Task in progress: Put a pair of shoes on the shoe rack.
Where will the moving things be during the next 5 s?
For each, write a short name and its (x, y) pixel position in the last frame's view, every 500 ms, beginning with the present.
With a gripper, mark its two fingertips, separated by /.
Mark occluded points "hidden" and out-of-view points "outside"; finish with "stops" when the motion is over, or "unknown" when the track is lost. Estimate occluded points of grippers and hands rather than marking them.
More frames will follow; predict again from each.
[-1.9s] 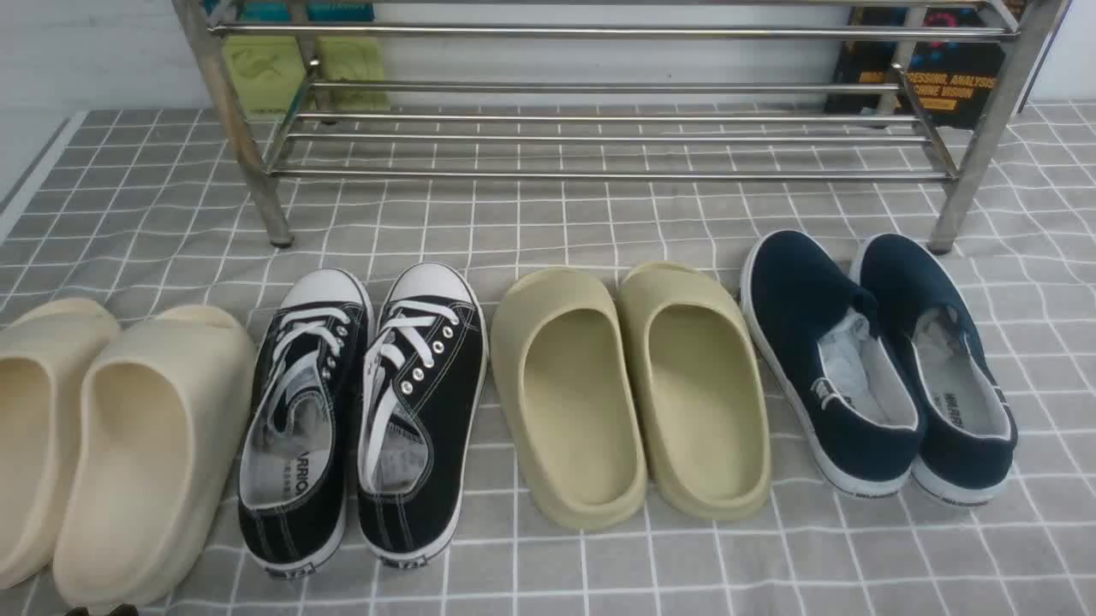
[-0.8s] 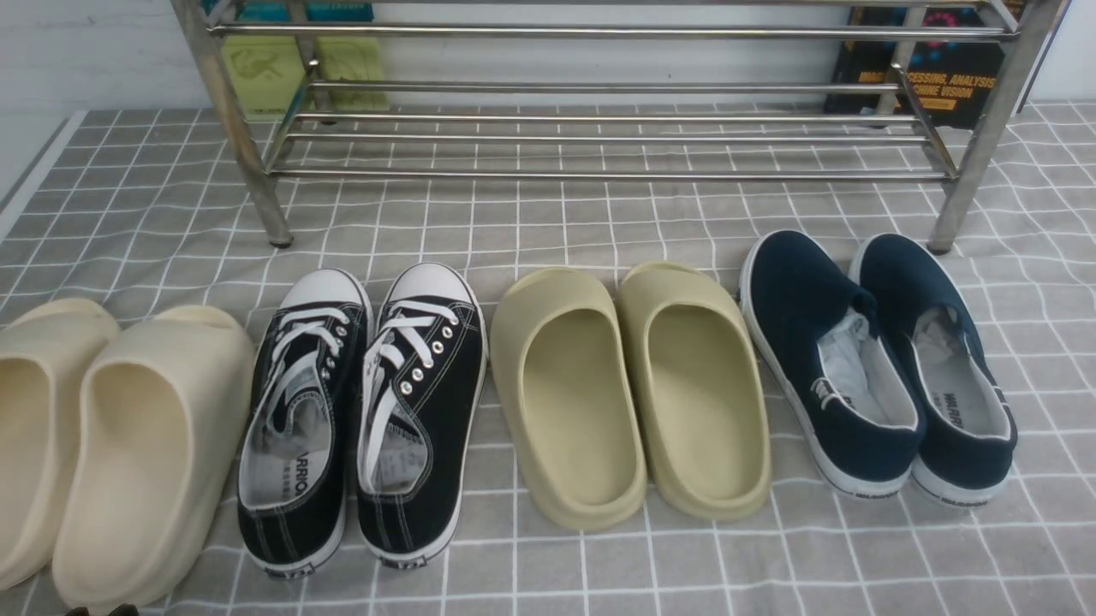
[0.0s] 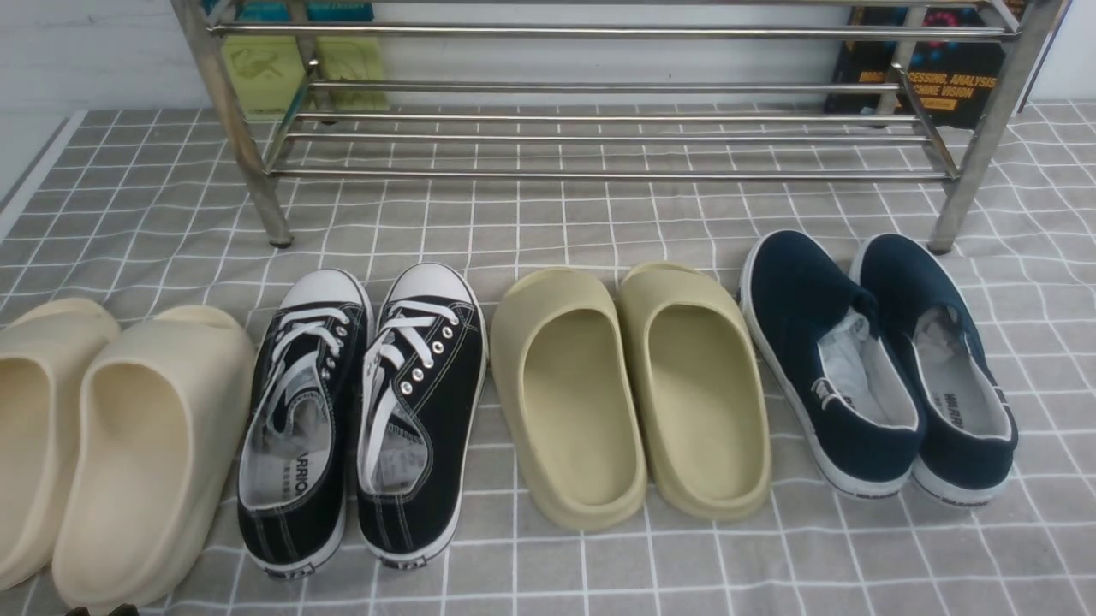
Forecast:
navy slip-on shoe: (829, 361) (829, 361) (829, 361) (830, 361) (816, 314) (779, 195) (764, 138) stops
navy slip-on shoe: (935, 366) (935, 366) (935, 366) (935, 366) (935, 366) (935, 366) (935, 366) (935, 366) (932, 366) (932, 311) (933, 221)
robot's right gripper: outside outside (1093, 302)/outside (825, 385)/(879, 366) (837, 385)/(843, 383) (764, 218)/(769, 216) (731, 166)/(750, 160) (834, 136)/(913, 113) (916, 421)/(977, 410) (946, 325)/(972, 321) (945, 216)/(964, 213)

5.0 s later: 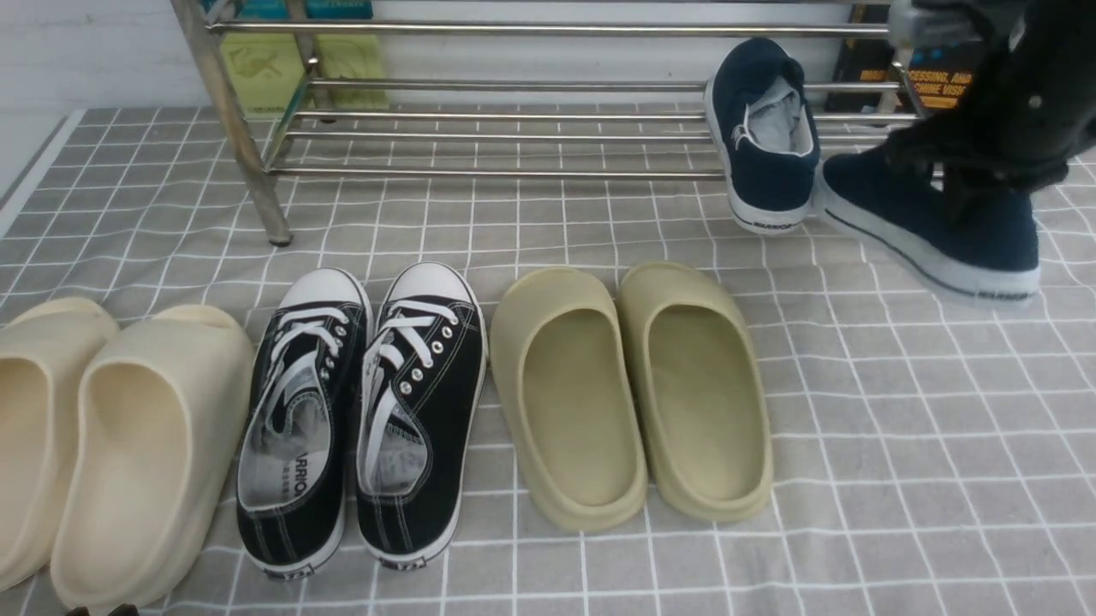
navy slip-on shoe: (933, 221) (966, 192) (999, 188) (972, 154) (911, 130) (876, 128) stops
robot's right gripper: (945, 216)/(964, 213) (978, 166)/(987, 164) (1001, 147)/(1011, 145) (980, 103)/(989, 100) (889, 93)/(896, 89) (865, 145)/(879, 138) (835, 100)/(904, 65) (918, 201)/(918, 201) (818, 199)/(818, 199) (809, 190)/(849, 185) outside

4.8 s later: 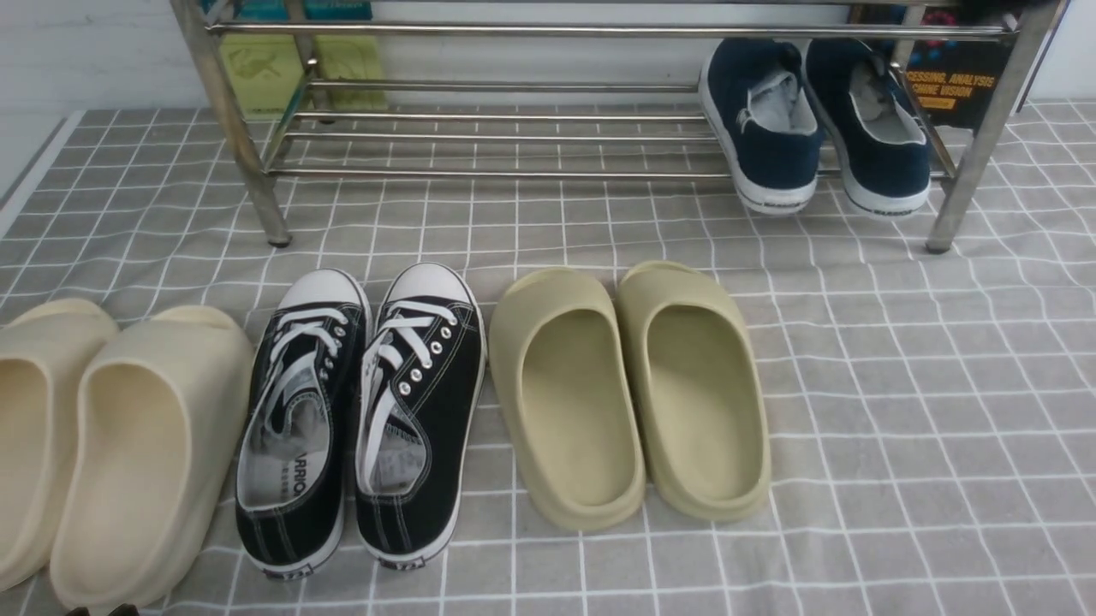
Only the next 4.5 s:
robot's right gripper: (976, 1)/outside outside outside outside outside stops

